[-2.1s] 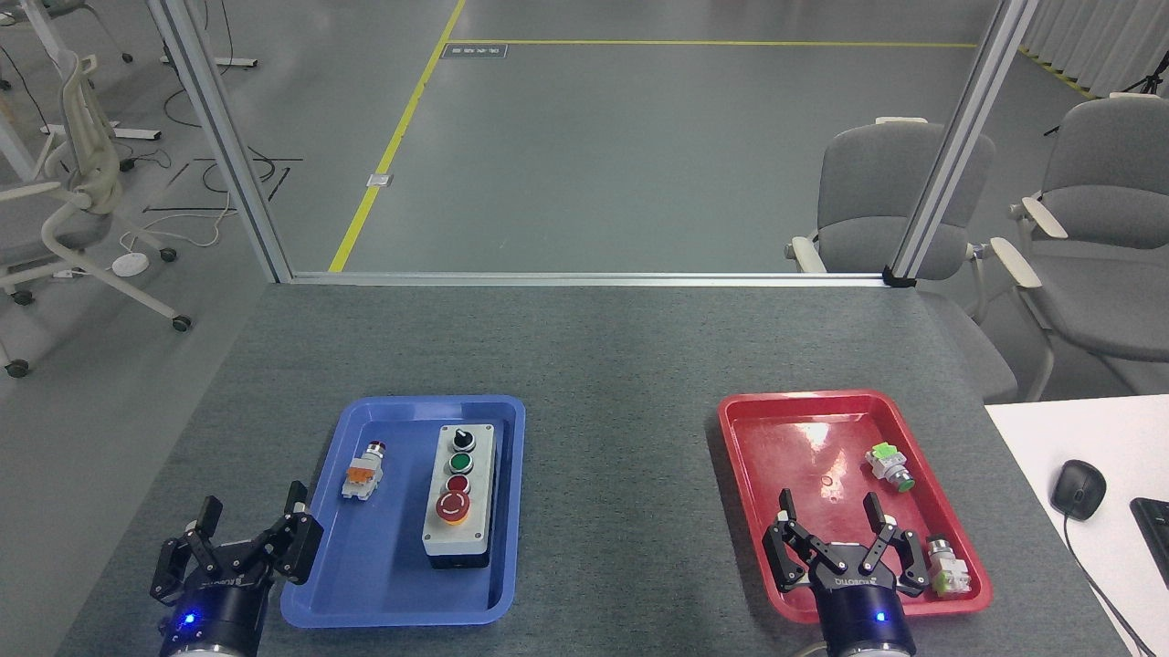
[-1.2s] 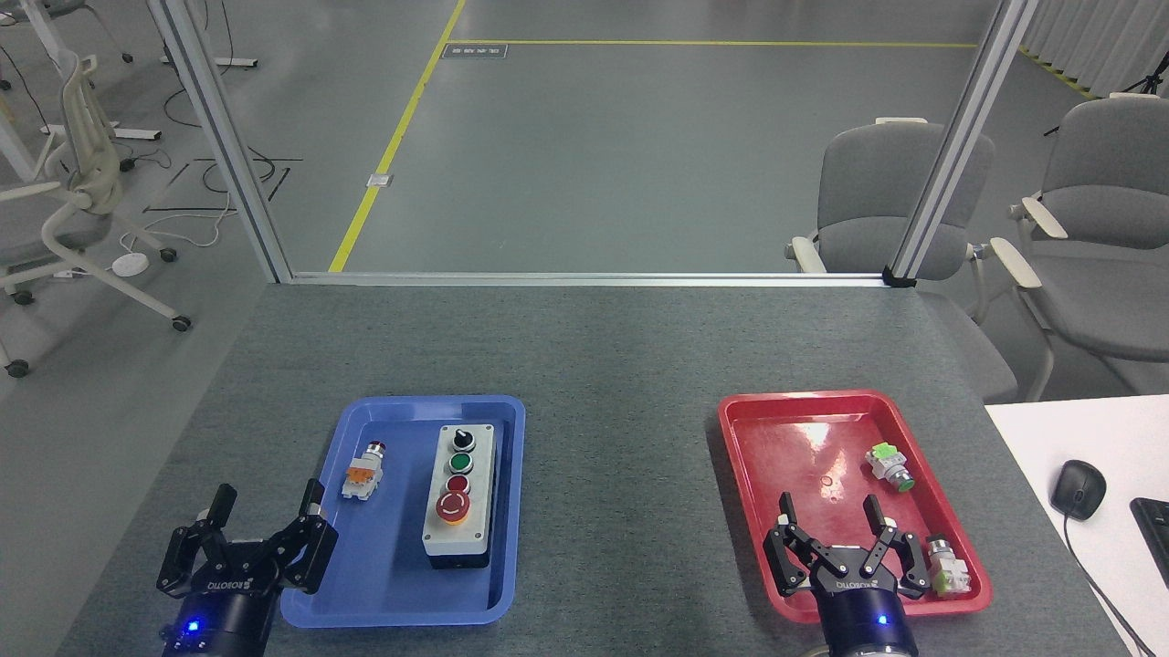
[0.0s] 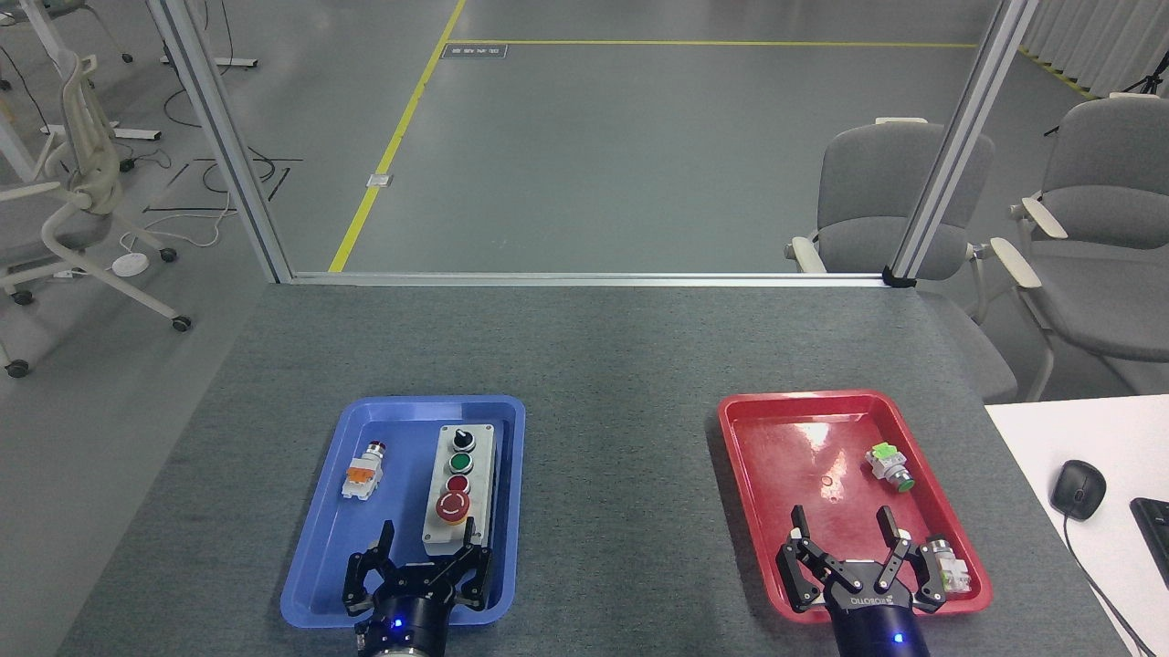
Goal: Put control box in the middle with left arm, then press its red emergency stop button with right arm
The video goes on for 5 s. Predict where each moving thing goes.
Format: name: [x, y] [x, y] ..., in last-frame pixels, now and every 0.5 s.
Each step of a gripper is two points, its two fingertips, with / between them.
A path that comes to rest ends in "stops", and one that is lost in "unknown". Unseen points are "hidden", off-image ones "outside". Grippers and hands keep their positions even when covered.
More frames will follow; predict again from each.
grey control box with buttons: [460, 495] [460, 495] [460, 495] [460, 495] [464, 487] [466, 471] [542, 457] [624, 474] [645, 492] stops
robot's left gripper: [388, 525]/[462, 519] [399, 526]/[472, 519] [413, 537]/[485, 531] [422, 521]/[492, 516] [439, 517]/[480, 514] [459, 495]/[459, 495] [510, 471]/[510, 471] [626, 499]/[626, 499] [633, 512]/[633, 512] [622, 516]/[635, 523] [606, 515]/[642, 530]

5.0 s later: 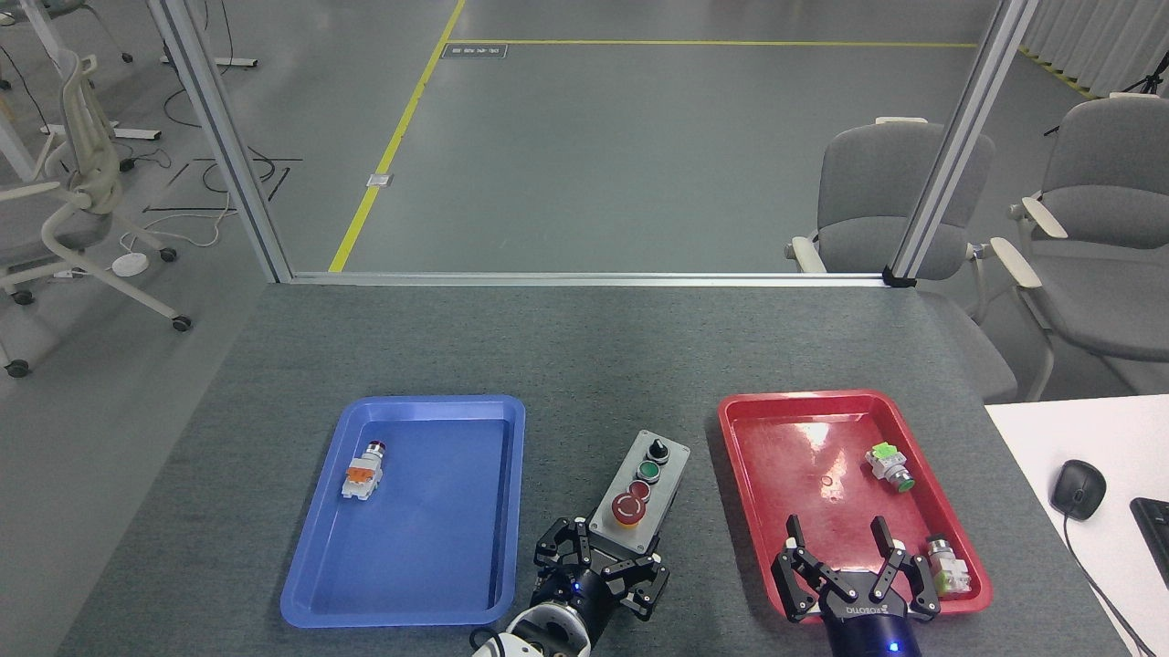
robot's left gripper: [605, 515]/[643, 531] [597, 514]/[648, 536] [588, 514]/[651, 541] [590, 529]/[654, 556] [538, 538]/[601, 566] [375, 470]/[444, 484] [251, 448]/[324, 446] [246, 461]/[325, 465] stops
robot's right gripper: [871, 519]/[794, 519] [868, 519]/[791, 519] [868, 518]/[791, 518] [869, 518]/[792, 518] [872, 516]/[795, 517] [875, 514]/[798, 514] [854, 508]/[797, 508] [805, 499]/[790, 500] [700, 479]/[700, 479] [636, 494]/[636, 494] [626, 519]/[625, 519]

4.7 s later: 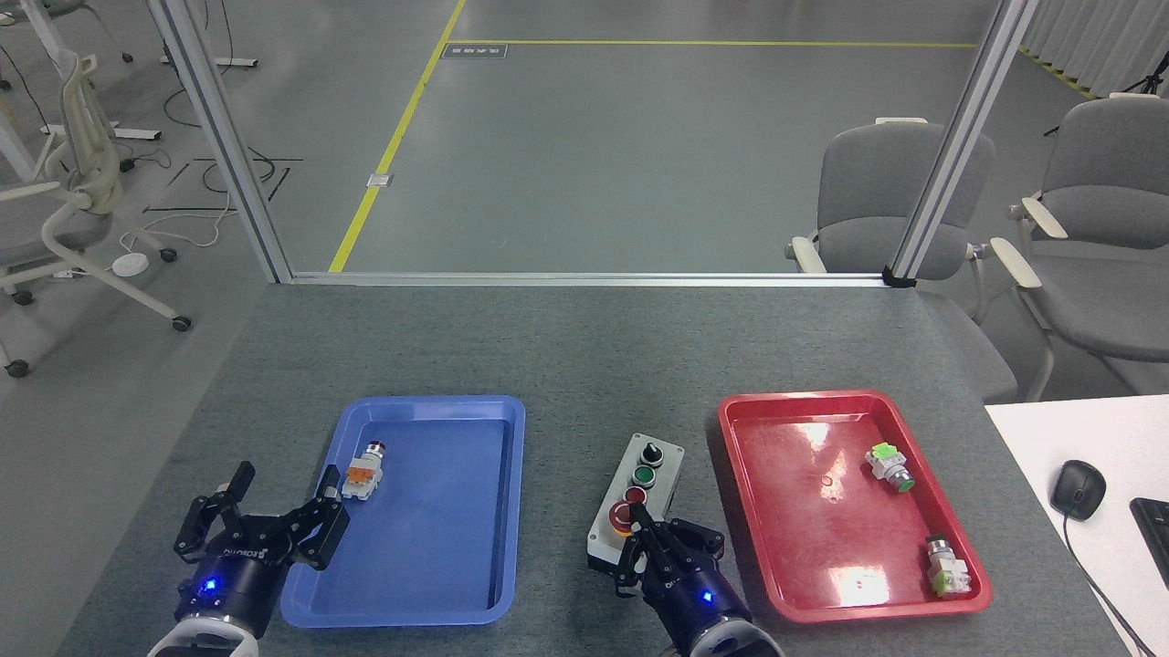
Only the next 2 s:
robot's right gripper: [634, 512]/[633, 512] [642, 505]/[609, 518] [775, 491]/[705, 503] [851, 516]/[778, 519] [881, 509]/[805, 510]

